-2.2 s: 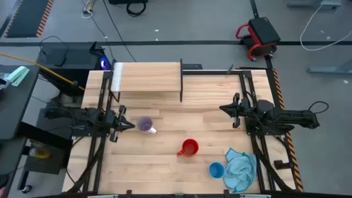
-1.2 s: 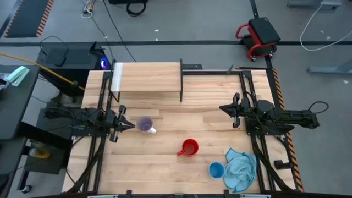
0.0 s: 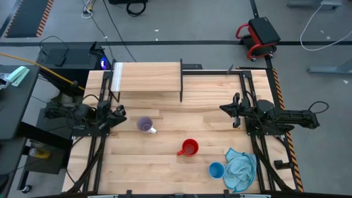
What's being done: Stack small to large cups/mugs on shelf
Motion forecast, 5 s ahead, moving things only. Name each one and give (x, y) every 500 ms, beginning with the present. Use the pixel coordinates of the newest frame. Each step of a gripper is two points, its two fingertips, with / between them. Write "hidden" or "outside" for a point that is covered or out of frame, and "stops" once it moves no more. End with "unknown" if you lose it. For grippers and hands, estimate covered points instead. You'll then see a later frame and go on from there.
robot's left gripper: (126, 118)/(126, 119) (113, 96)/(112, 97) (114, 89)/(113, 91) (122, 88)/(122, 89) (121, 100)/(122, 101) (125, 108)/(126, 110) (132, 114)/(135, 117) (135, 118)/(138, 120) (139, 118)/(142, 121) (139, 116)/(142, 119) (138, 118)/(141, 121)
robot's right gripper: (220, 106)/(220, 106) (238, 94)/(238, 93) (258, 83)/(258, 82) (244, 82)/(243, 81) (229, 94)/(231, 93) (223, 103)/(225, 102) (223, 104)/(225, 102) (223, 104)/(225, 102) (222, 105)/(224, 103) (221, 110)/(223, 108) (221, 110)/(222, 108)

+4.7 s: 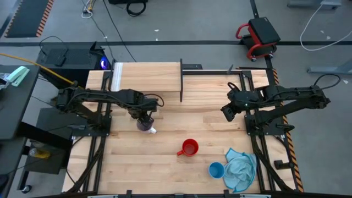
robot's left gripper: (139, 116)/(143, 119) (138, 121)/(141, 124) (141, 121)/(142, 121) (143, 117)/(143, 117) (143, 117)/(143, 117) (145, 114)/(146, 117) (133, 123)/(135, 126) (132, 136)/(135, 138) (146, 147)/(148, 149) (150, 140)/(153, 141) (148, 136)/(151, 138)
robot's right gripper: (221, 110)/(222, 108) (221, 110)/(222, 108) (221, 110)/(222, 108) (220, 110)/(222, 108) (220, 109)/(222, 107) (220, 109)/(222, 107) (220, 109)/(221, 107) (218, 110)/(219, 109) (210, 113)/(211, 110) (206, 119)/(207, 117) (203, 118)/(203, 116)

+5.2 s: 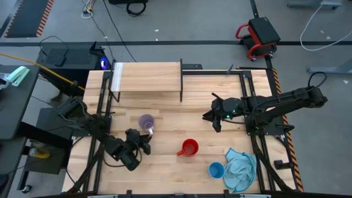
robot's right gripper: (202, 119)/(203, 116) (196, 122)/(197, 119) (182, 121)/(182, 120) (181, 120)/(181, 120) (179, 124)/(179, 124) (169, 127)/(169, 127) (164, 130)/(164, 130) (160, 126)/(160, 126) (159, 128)/(159, 128) (158, 131)/(158, 131) (159, 135)/(159, 134)

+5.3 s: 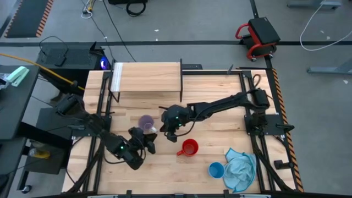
purple mug with white handle: (146, 124) (146, 124) (146, 124) (146, 124) (146, 124) (146, 123) (146, 122) (145, 122) (137, 125) (141, 124) (141, 123)
robot's left gripper: (156, 134)/(157, 134) (131, 120)/(132, 120) (132, 119)/(135, 119) (135, 118)/(140, 119) (137, 124)/(142, 125) (139, 120)/(142, 121) (140, 117)/(140, 117) (140, 116)/(140, 116) (135, 116)/(135, 116) (139, 115)/(140, 116) (139, 113)/(140, 116)
robot's right gripper: (160, 131)/(161, 130) (170, 123)/(170, 120) (182, 116)/(182, 113) (186, 117)/(186, 115) (186, 113)/(186, 111) (185, 112)/(185, 109) (184, 111)/(183, 109) (183, 110)/(183, 107) (183, 104)/(183, 102) stops

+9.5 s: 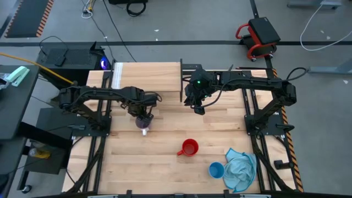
purple mug with white handle: (144, 124) (145, 121) (145, 111) (142, 93) (131, 77) (128, 71) (127, 69) stops
robot's left gripper: (138, 116)/(140, 118) (139, 117)/(139, 117) (135, 109)/(135, 109) (136, 87)/(137, 88) (125, 72)/(125, 72) (120, 65)/(121, 65) (120, 64)/(120, 65) (120, 64)/(120, 65) (120, 66)/(120, 66) stops
robot's right gripper: (185, 106)/(184, 103) (185, 106)/(184, 103) (185, 106)/(185, 103) (185, 107)/(185, 104) (179, 103)/(179, 101) (177, 103)/(177, 102) (176, 107)/(176, 106) stops

